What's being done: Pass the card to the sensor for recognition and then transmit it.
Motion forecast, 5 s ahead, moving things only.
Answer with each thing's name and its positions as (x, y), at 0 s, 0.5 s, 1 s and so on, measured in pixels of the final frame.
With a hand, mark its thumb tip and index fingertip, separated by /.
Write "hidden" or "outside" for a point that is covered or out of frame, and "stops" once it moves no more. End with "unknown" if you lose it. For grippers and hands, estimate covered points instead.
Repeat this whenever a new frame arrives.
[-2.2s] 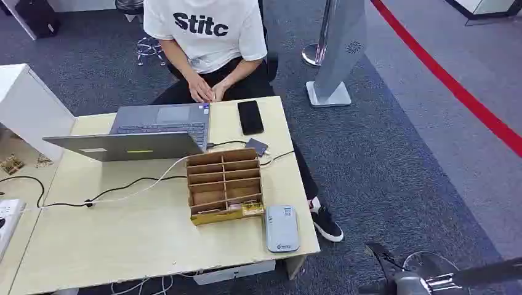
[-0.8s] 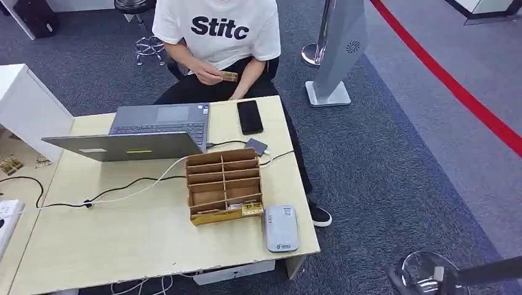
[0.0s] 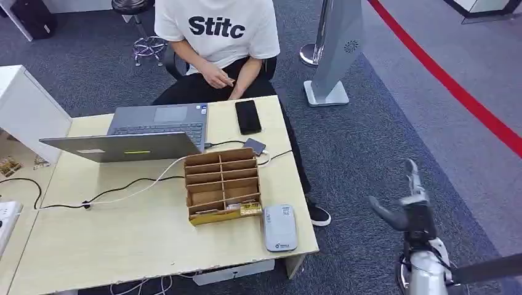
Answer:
tan card: (228, 81) (217, 71) (230, 73) (242, 75) (255, 110) (275, 160) (292, 192) (290, 207) (290, 206) (255, 161) (233, 106)
robot hand: (370, 198)/(408, 161) (256, 100)/(261, 38) (253, 94)/(257, 51) (251, 87)/(253, 63) (257, 117)/(259, 102) (277, 165)/(278, 153) (295, 197)/(295, 184) (292, 212)/(291, 197) (291, 211)/(291, 196) (259, 165)/(257, 150) (237, 112)/(232, 98)
human hand on the left: (229, 78)/(232, 85) (209, 69)/(219, 76) (223, 71)/(230, 80) (237, 73)/(241, 84) (230, 78)/(230, 88) (218, 78)/(215, 87) (217, 71)/(215, 80) (214, 71)/(213, 80) (218, 70)/(217, 81) (211, 78)/(220, 69) (213, 68)/(221, 66)
human hand on the right: (229, 98)/(232, 103) (232, 95)/(237, 103) (236, 94)/(242, 103) (240, 92)/(247, 103) (228, 91)/(229, 101) (216, 84)/(210, 94) (215, 74)/(210, 85) (213, 75)/(210, 85) (217, 77)/(213, 87) (232, 86)/(228, 96) (239, 87)/(234, 97)

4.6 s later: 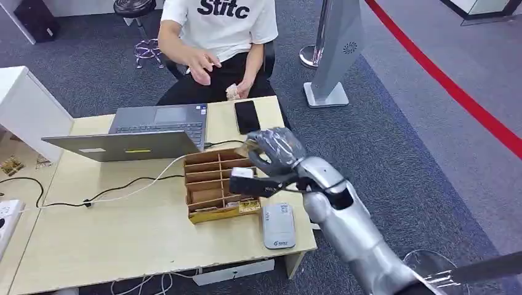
tan card: (246, 150) (229, 95) hidden hidden hidden hidden hidden hidden hidden hidden hidden
robot hand: (251, 153)/(248, 139) (233, 102)/(229, 88) (209, 103)/(203, 51) (193, 152)/(179, 82) (197, 205)/(180, 150) (219, 235)/(193, 191) (230, 242)/(201, 202) (239, 238)/(213, 197) (249, 232)/(227, 189) (255, 227)/(237, 183) (252, 218)/(243, 201)
human hand on the left: (209, 80)/(220, 66) (214, 65)/(221, 66) (214, 63)/(219, 72) (206, 82)/(201, 93) (229, 78)/(228, 89) (225, 63)/(224, 73) (220, 63)/(219, 74) (220, 65)/(219, 76) stops
human hand on the right: (236, 88)/(232, 98) (240, 86)/(235, 96) (245, 86)/(242, 95) (254, 93)/(258, 100) (239, 81)/(235, 92) (225, 66)/(220, 77) (219, 67)/(214, 78) stops

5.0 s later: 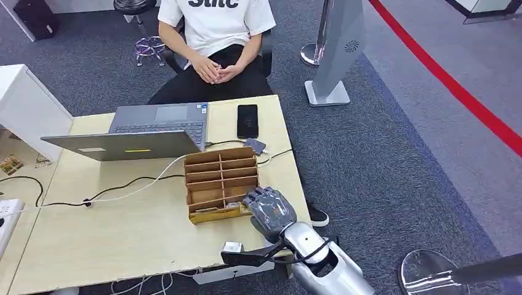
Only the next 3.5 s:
yellow printed card: (252, 209) (249, 204) (227, 171) (215, 130) (237, 72) (237, 74) hidden hidden
robot hand: (252, 218)/(243, 201) (249, 210)/(243, 196) (229, 174)/(224, 160) (219, 133)/(214, 117) (243, 80)/(233, 61) (240, 100)/(225, 62) (246, 161)/(240, 100) (268, 215)/(283, 157)
human hand on the left: (220, 68)/(219, 78) (221, 69)/(219, 80) (208, 85)/(199, 99) (205, 91)/(193, 108) (232, 67)/(238, 80) (228, 81)/(228, 88) (214, 100)/(209, 105) (209, 101)/(205, 106)
human hand on the right: (219, 71)/(214, 81) (219, 72)/(215, 82) (229, 86)/(229, 94) (238, 96)/(240, 102) (243, 90)/(242, 99) (236, 92)/(236, 100) (233, 98)/(237, 104) (237, 99)/(241, 104)

